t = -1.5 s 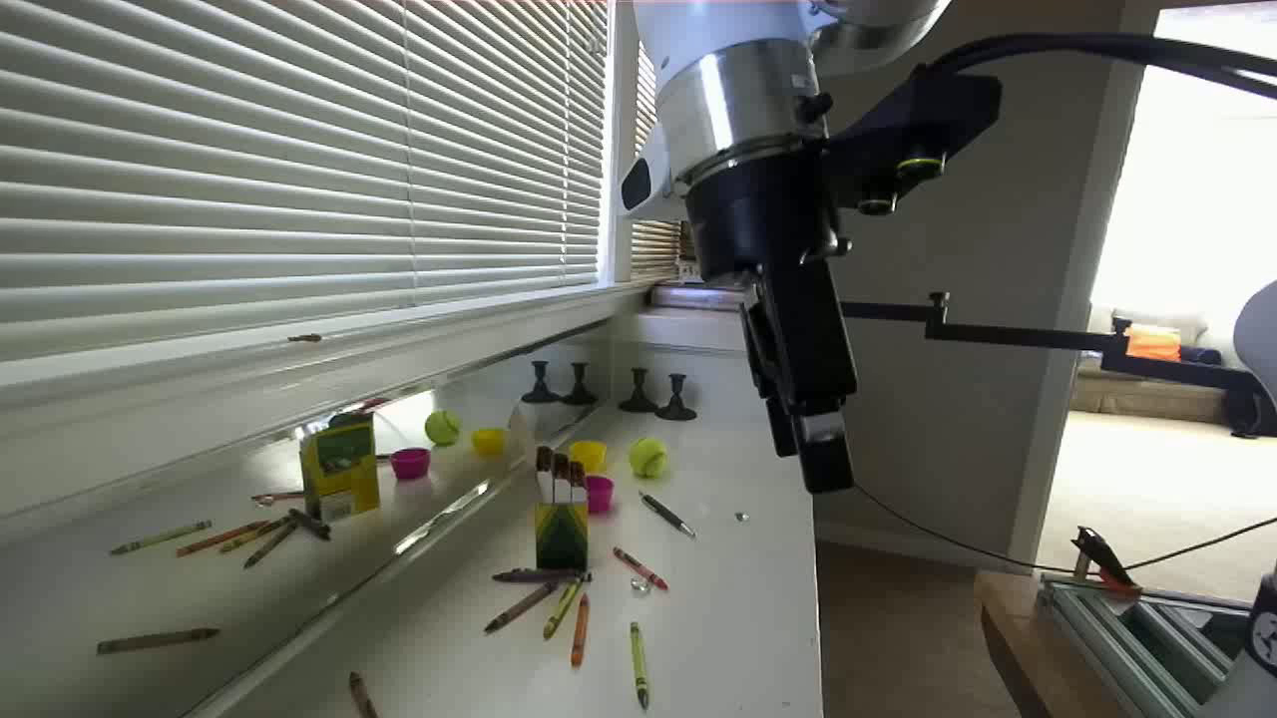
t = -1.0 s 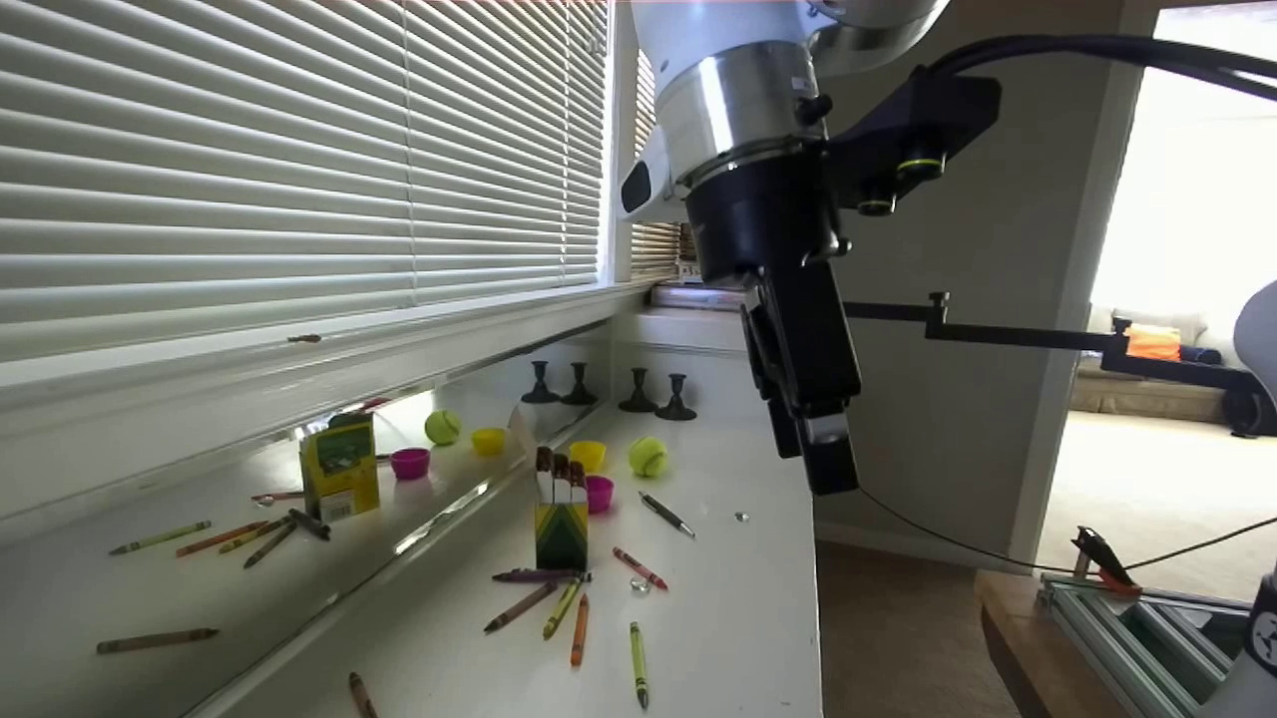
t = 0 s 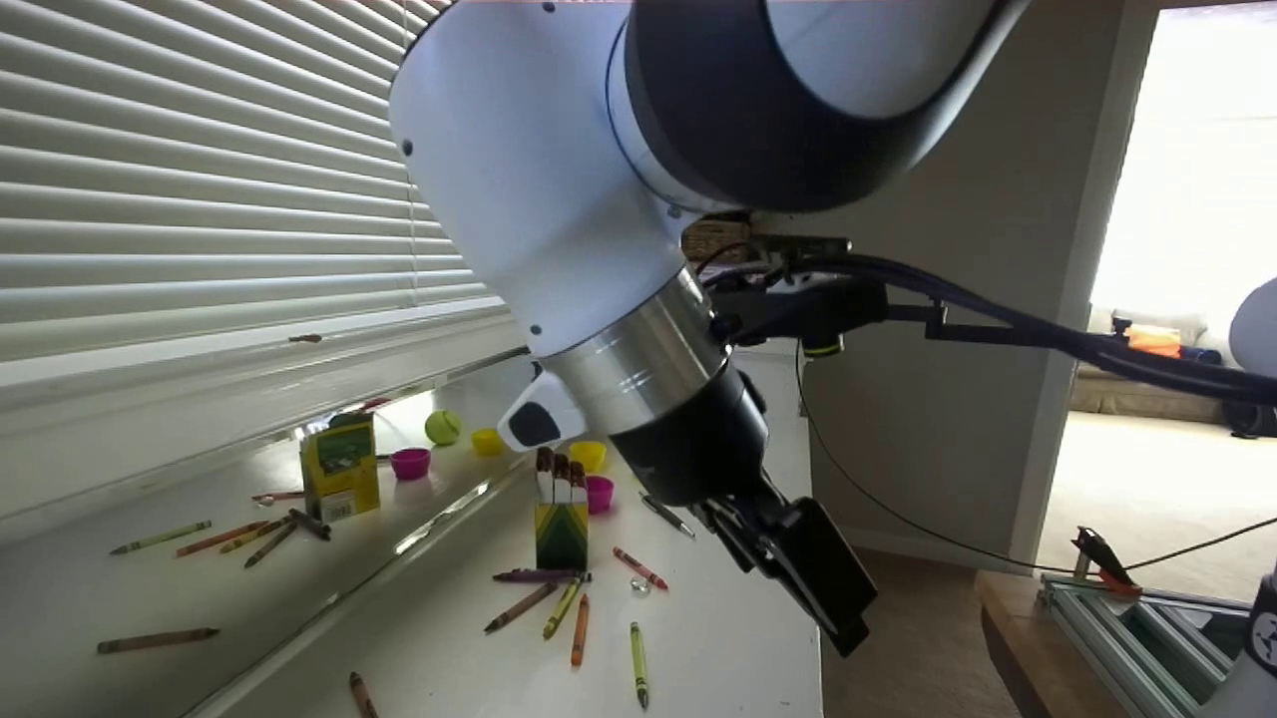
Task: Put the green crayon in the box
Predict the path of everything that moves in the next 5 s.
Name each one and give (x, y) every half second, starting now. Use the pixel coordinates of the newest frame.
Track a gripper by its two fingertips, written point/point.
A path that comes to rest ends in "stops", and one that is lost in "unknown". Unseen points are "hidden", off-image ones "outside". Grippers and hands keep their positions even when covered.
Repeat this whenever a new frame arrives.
gripper: (755, 558)/(843, 632) (709, 556)/(793, 628) (674, 551)/(760, 614) (602, 603)/(704, 657) (541, 643)/(651, 673) (580, 630)/(684, 654) (604, 641)/(699, 667) (607, 661)/(676, 682) (619, 673)/(675, 689) (641, 682)/(663, 689) (628, 677)/(670, 690)

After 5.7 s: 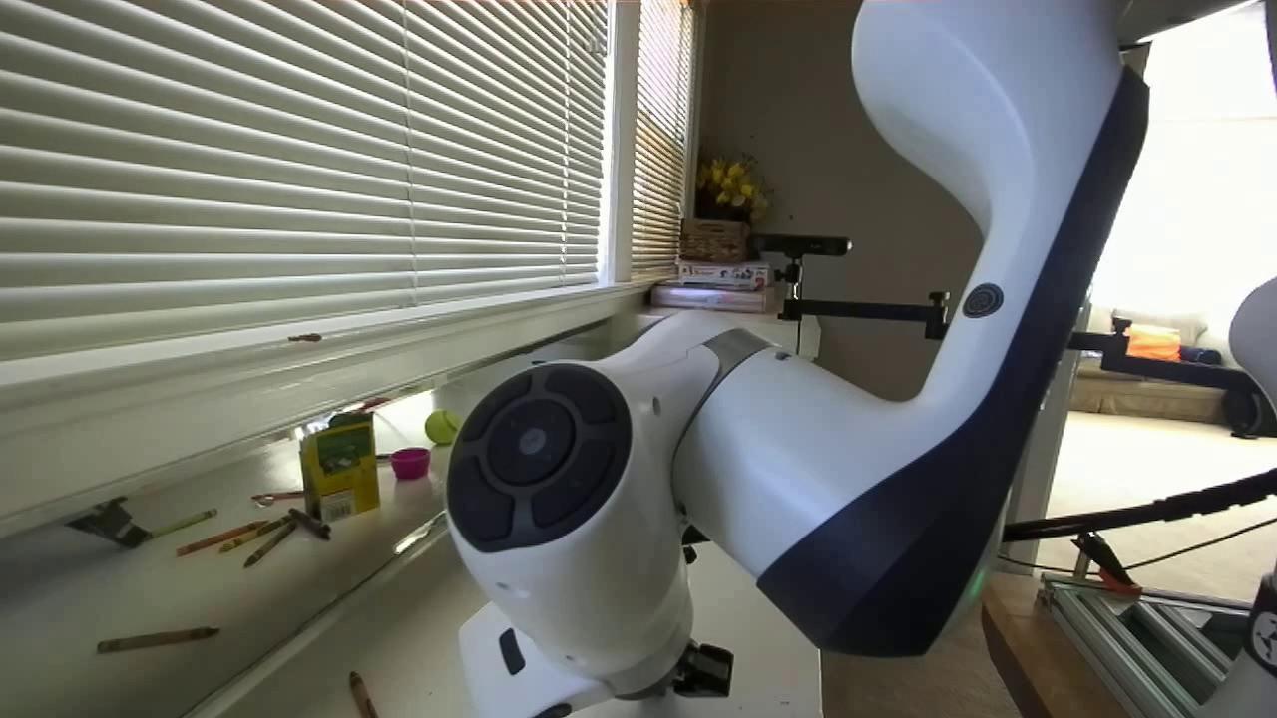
green crayon: hidden hidden hidden (617, 450) (599, 393) (587, 391) (578, 394) (562, 391) (568, 395) (571, 420) (562, 431)
gripper: (644, 675)/(657, 679) (640, 663)/(644, 664) (607, 561)/(611, 562) (606, 416)/(608, 417) (584, 360)/(585, 362) (575, 358)/(576, 360) (570, 362)/(571, 364) (557, 351)/(557, 352) (570, 354)/(570, 355) (576, 386)/(576, 387) (559, 392)/(559, 392)

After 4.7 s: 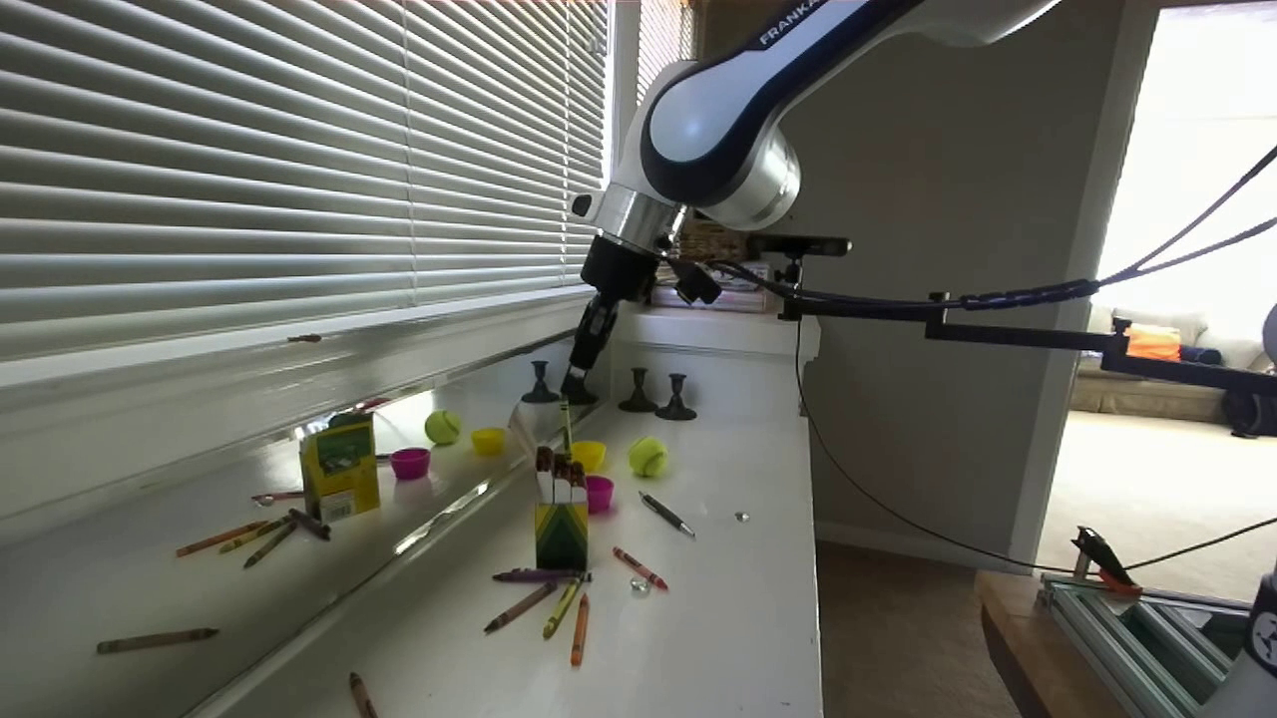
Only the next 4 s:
green crayon: (567, 429) (557, 433) (557, 438) (558, 462) hidden hidden hidden hidden hidden
gripper: (569, 392)/(569, 393) (558, 395)/(558, 396) (562, 403)/(562, 404) (568, 417)/(567, 418) (564, 441)/(564, 442) (560, 457)/(559, 458) (568, 436)/(564, 450) (640, 385)/(656, 405) (647, 327)/(671, 344)

